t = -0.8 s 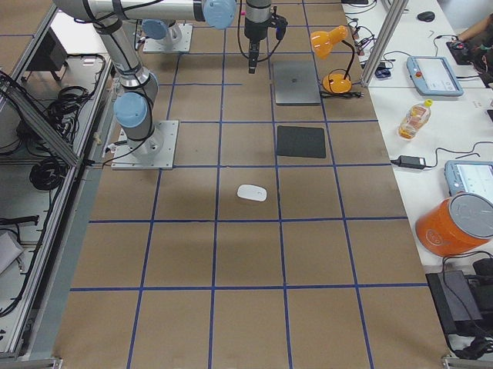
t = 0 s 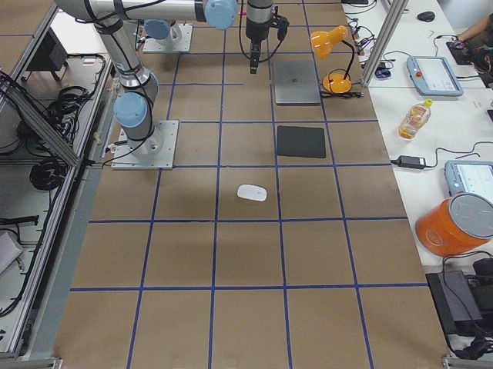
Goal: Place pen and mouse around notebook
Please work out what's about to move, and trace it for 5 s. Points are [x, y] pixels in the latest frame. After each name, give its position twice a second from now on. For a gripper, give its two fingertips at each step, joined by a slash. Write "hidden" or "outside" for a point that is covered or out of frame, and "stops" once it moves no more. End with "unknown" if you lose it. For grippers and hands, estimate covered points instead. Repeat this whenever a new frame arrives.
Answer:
right gripper: [253, 75]/[253, 70] [254, 83]/[255, 78] [258, 127]/[259, 121] [258, 168]/[260, 161] [252, 189]/[254, 182] [251, 194]/[253, 186] [249, 198]/[252, 189] [248, 201]/[252, 190] stops

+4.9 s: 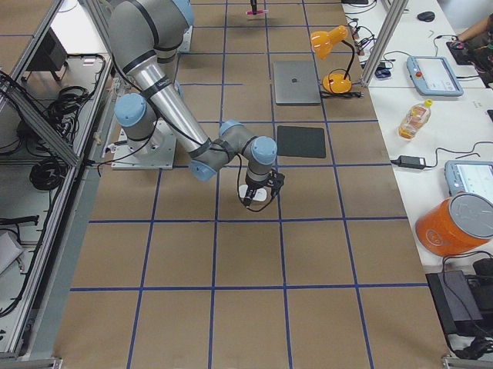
white computer mouse: [252, 193] [252, 194] [258, 189] [272, 175] [286, 160] [296, 148] [302, 140] [306, 139] stops
pink pen: [257, 12] [254, 33] [253, 50] [254, 62] [256, 74] [258, 80] [260, 82] [262, 85] [262, 85] hidden hidden
right gripper: [246, 204]/[251, 192] [247, 204]/[252, 193] [254, 198]/[257, 188] [270, 183]/[272, 173] [286, 168]/[287, 158] [297, 154]/[298, 145] [305, 146]/[305, 136] [308, 145]/[308, 135] [309, 143]/[309, 132] [303, 130]/[303, 121] [283, 105]/[283, 97]
left gripper: [255, 15]/[254, 11] [253, 33]/[255, 31] [251, 49]/[255, 49] [252, 62]/[257, 61] [252, 74]/[258, 74] [254, 80]/[260, 80] [255, 74]/[264, 74] [256, 50]/[274, 52] [257, 25]/[272, 31] outside outside

